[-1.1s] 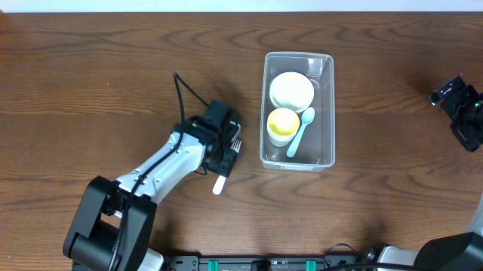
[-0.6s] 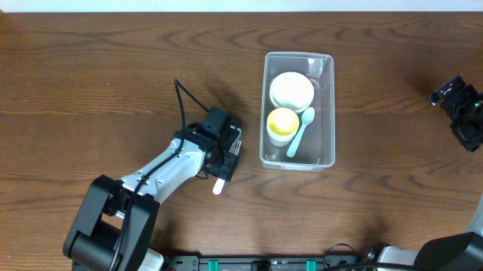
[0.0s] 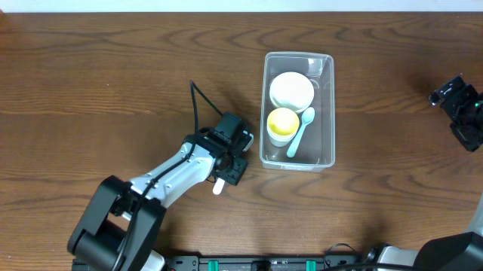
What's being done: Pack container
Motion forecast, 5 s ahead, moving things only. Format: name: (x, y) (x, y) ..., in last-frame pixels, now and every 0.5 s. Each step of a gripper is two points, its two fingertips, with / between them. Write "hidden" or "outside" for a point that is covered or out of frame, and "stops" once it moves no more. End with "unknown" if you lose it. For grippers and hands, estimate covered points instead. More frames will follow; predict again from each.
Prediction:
white plastic fork: (227, 166) (228, 166) hidden hidden hidden hidden (293, 145) stops
robot's left gripper: (226, 166)/(241, 175) (230, 165)/(235, 168) (231, 131)/(233, 132) (304, 112)/(306, 113) (313, 143)/(314, 143) (323, 135)/(323, 135) (288, 121)/(302, 126) (114, 86)/(163, 78) (102, 92)/(153, 81) stops
robot's right gripper: (430, 97)/(455, 129) (430, 97)/(455, 129) (430, 97)/(455, 130) (430, 97)/(455, 130) (430, 97)/(455, 129) (430, 97)/(455, 130) (430, 97)/(455, 129) (430, 97)/(454, 129) (429, 97)/(454, 129) (353, 97)/(393, 109) (346, 132)/(390, 126)

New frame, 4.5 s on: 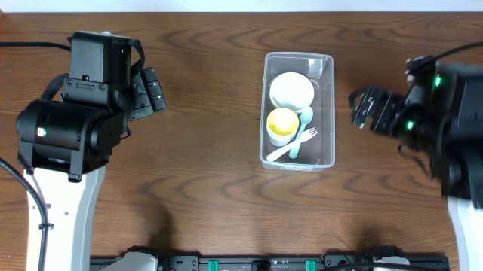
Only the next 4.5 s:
robot's left gripper: (102, 93)/(153, 81) (102, 93)/(153, 81) (102, 93)/(153, 81) (102, 93)/(153, 81) (102, 93)/(153, 81) (86, 106)/(138, 91) (101, 125)/(147, 115) (120, 160)/(162, 158) (124, 170)/(163, 167) (125, 171)/(164, 168)
robot's right gripper: (351, 100)/(392, 109) (345, 137)/(388, 131) (338, 168)/(377, 162) stops

